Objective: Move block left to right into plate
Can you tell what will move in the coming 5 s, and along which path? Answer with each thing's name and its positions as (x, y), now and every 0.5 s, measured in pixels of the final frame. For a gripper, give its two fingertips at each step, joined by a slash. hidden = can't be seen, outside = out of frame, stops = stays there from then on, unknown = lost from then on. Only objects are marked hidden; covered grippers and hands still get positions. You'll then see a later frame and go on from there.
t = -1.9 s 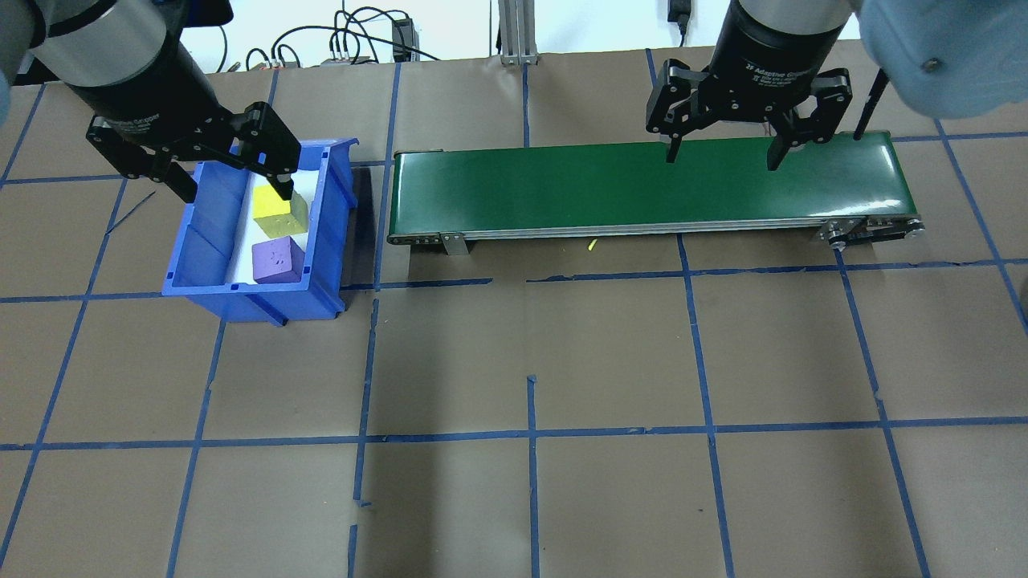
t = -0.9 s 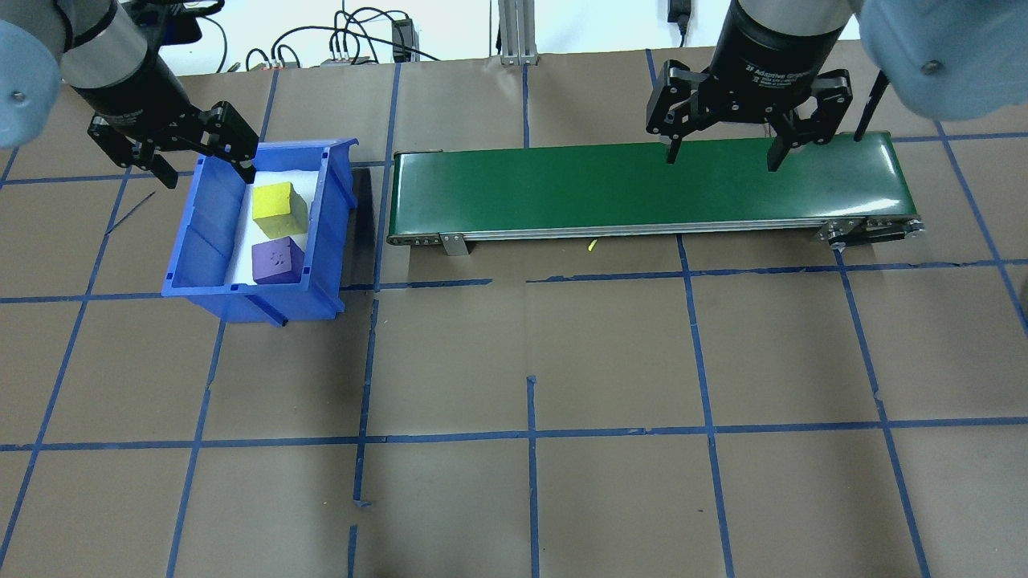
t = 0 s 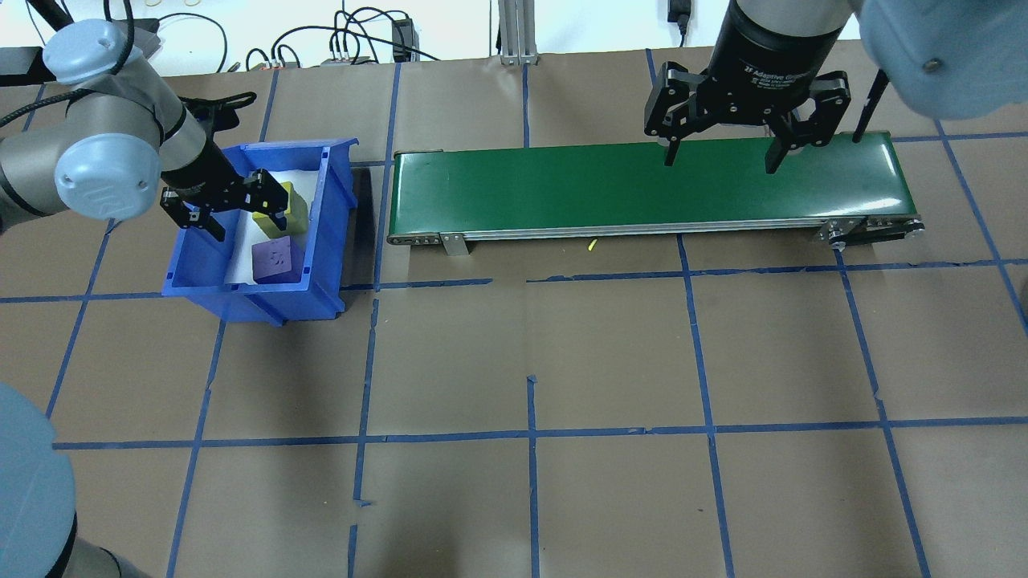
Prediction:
purple cube: (278, 262) (278, 262) (279, 262) (251, 237) (247, 188) (334, 164) (405, 177) (422, 184) (435, 187) (457, 185) (478, 183)
robot's left gripper: (224, 234)/(281, 224) (246, 258)/(298, 244) (282, 261)/(290, 258) (254, 241)/(261, 239) (228, 181)/(237, 179) (321, 155)/(332, 154) (405, 171)/(415, 171) (403, 173)/(447, 172) (401, 175)/(457, 172) (349, 149)/(410, 144) (251, 157)/(310, 142)
robot's right gripper: (671, 158)/(765, 166) (676, 179)/(770, 180) stops

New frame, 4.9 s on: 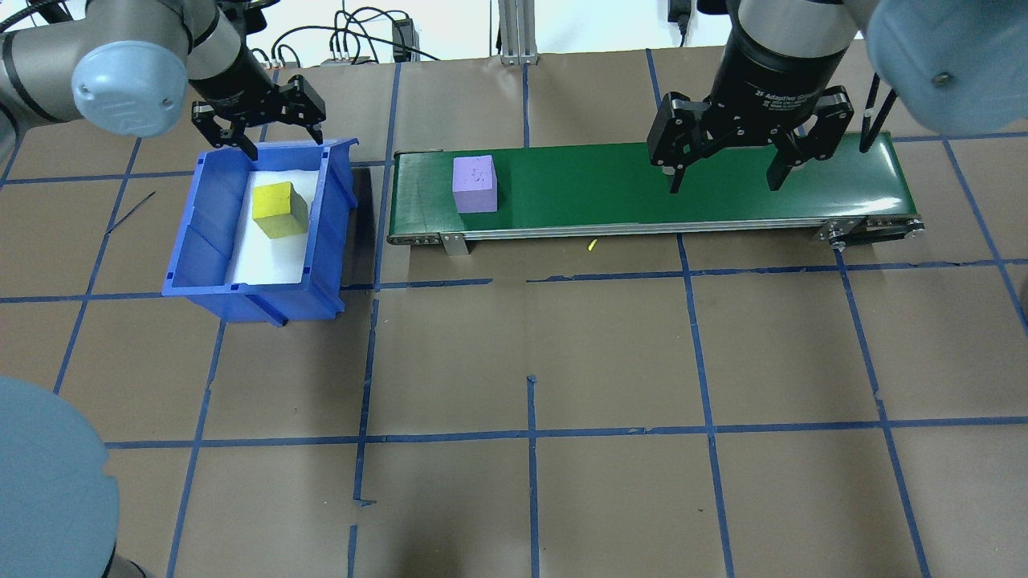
purple cube: (474, 183) (496, 183) (517, 181) (539, 181) (560, 180) (580, 180) (601, 178) (622, 177) (644, 177) (664, 176) (685, 175)
yellow cube: (280, 210) (280, 210) (280, 210) (281, 208) (263, 183) (285, 148) (372, 148) (418, 170) (432, 186) (446, 185) (463, 183)
robot's left gripper: (261, 153)/(322, 139) (238, 180)/(294, 163) (252, 209)/(302, 193) (281, 212)/(287, 210) (265, 189)/(272, 187) (276, 151)/(285, 149) (373, 150)/(381, 149) (421, 168)/(432, 168) (406, 187)/(459, 184) (397, 169)/(455, 167) (332, 153)/(401, 149)
robot's right gripper: (675, 185)/(767, 183) (675, 185)/(767, 183) (675, 186)/(768, 184) (676, 186)/(768, 184) (679, 167)/(770, 167) (719, 135)/(799, 139) (746, 137)/(813, 140) (753, 163)/(817, 168) (755, 158)/(819, 162) (752, 146)/(814, 149) (724, 141)/(781, 152)

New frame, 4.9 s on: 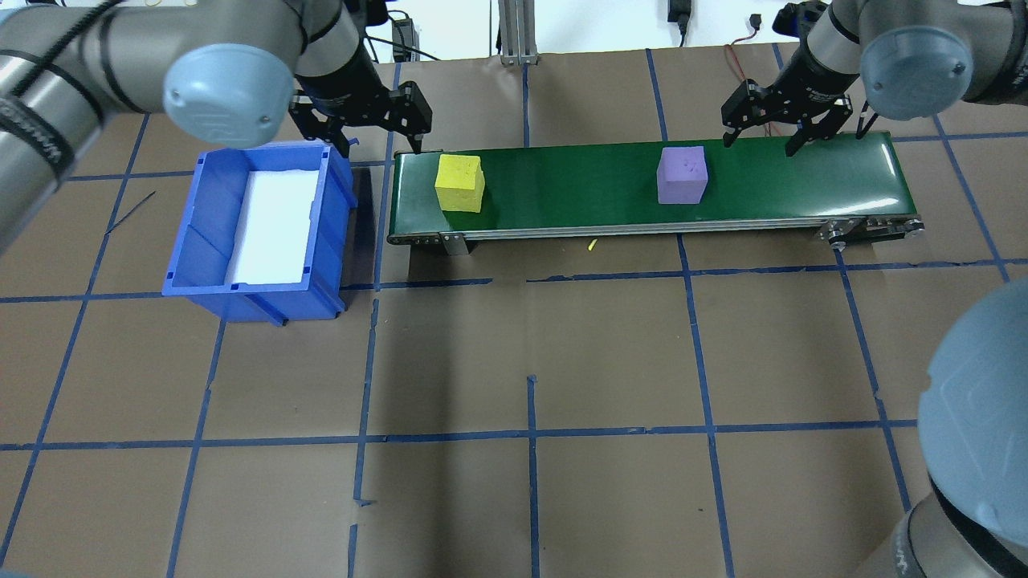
purple cube: (681, 175) (702, 174) (723, 173) (740, 174) (763, 173) (837, 173) (951, 178) hidden hidden hidden hidden
yellow cube: (459, 183) (479, 182) (499, 181) (520, 180) (541, 180) (561, 179) (581, 178) (603, 177) (623, 176) (643, 175) (664, 175)
robot's left gripper: (354, 154)/(420, 150) (226, 177)/(313, 174) (204, 188)/(294, 191) (180, 176)/(270, 181) stops
robot's right gripper: (728, 143)/(786, 151) (704, 137)/(759, 153) (700, 146)/(753, 160) (705, 165)/(757, 174) (732, 181)/(755, 182) (798, 173)/(817, 172) (964, 197)/(984, 195) outside outside outside outside

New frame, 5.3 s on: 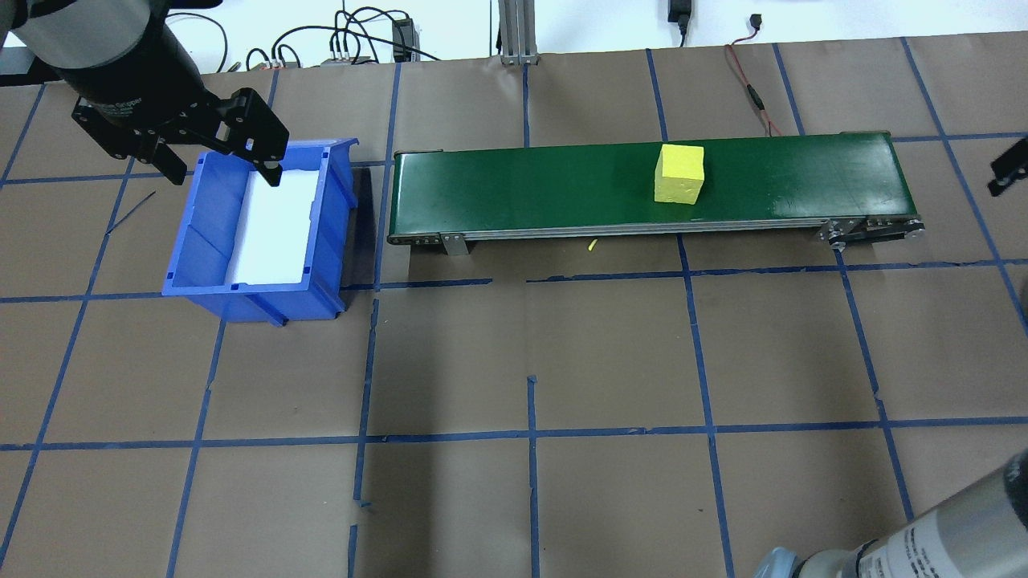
yellow cube: (679, 173) (700, 172) (722, 172) (744, 171) (773, 168) (810, 163) (955, 202) hidden hidden hidden hidden
robot's right gripper: (999, 193)/outside (834, 144)/(893, 147) (754, 121)/(810, 133) (731, 137)/(783, 152) (737, 172)/(772, 179) (778, 173)/(805, 175) (934, 190)/(963, 187) outside outside outside outside

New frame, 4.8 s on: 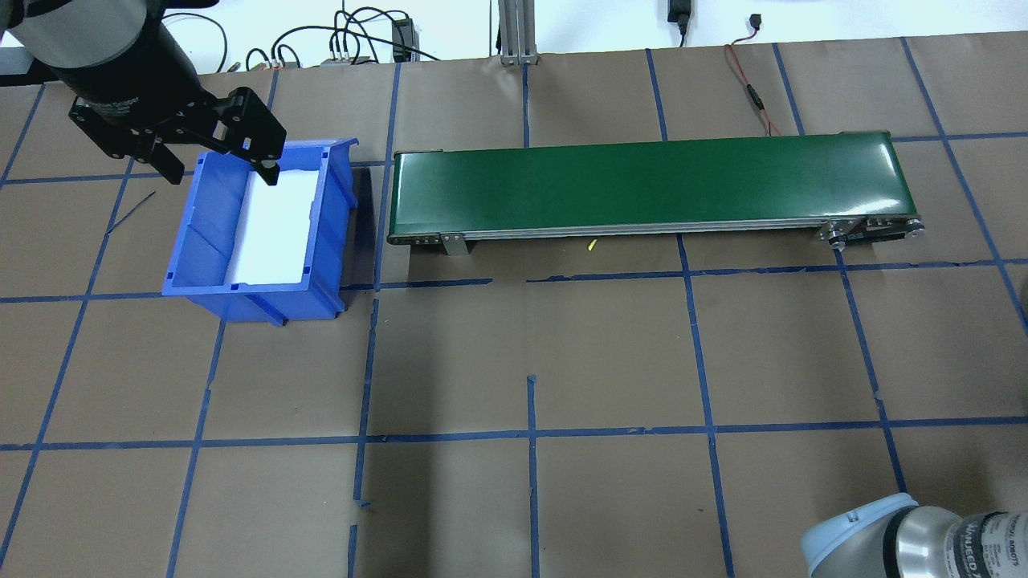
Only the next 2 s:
robot's right gripper: outside outside outside outside (914, 192)/(1016, 188)

